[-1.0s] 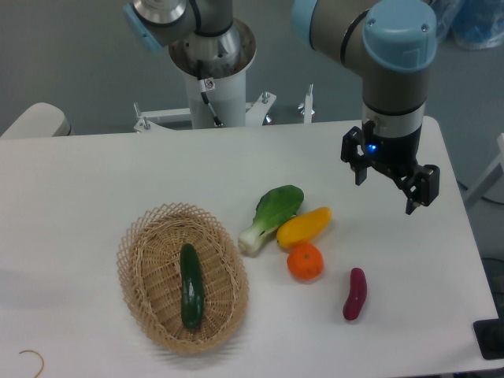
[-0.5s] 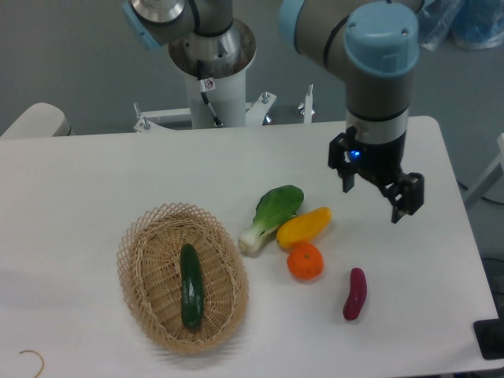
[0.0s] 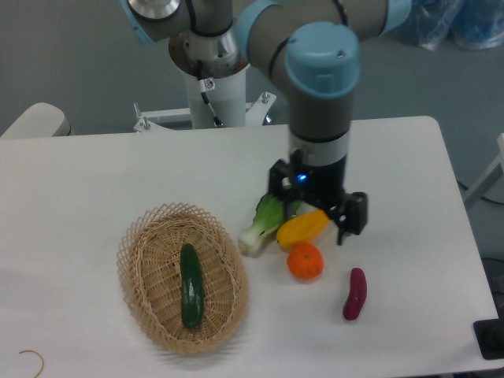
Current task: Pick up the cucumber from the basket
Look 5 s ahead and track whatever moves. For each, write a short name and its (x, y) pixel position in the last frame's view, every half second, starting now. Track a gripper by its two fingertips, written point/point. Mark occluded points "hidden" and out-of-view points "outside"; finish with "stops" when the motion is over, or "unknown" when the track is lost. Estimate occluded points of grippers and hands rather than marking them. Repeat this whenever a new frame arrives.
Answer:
dark green cucumber: (191, 286) (191, 286) (191, 286) (191, 286) (191, 286) (191, 286) (191, 287) (187, 291) (210, 297) (269, 276) (325, 241)
gripper: (340, 241)/(291, 217) (271, 253)/(220, 236) (235, 268)/(188, 259) (221, 269)/(178, 264) (212, 276)/(170, 271) (209, 280)/(168, 274) (202, 283)/(180, 280) (198, 287)/(184, 285) (212, 300)/(197, 296) (281, 274)/(265, 269) (345, 237)/(328, 230)

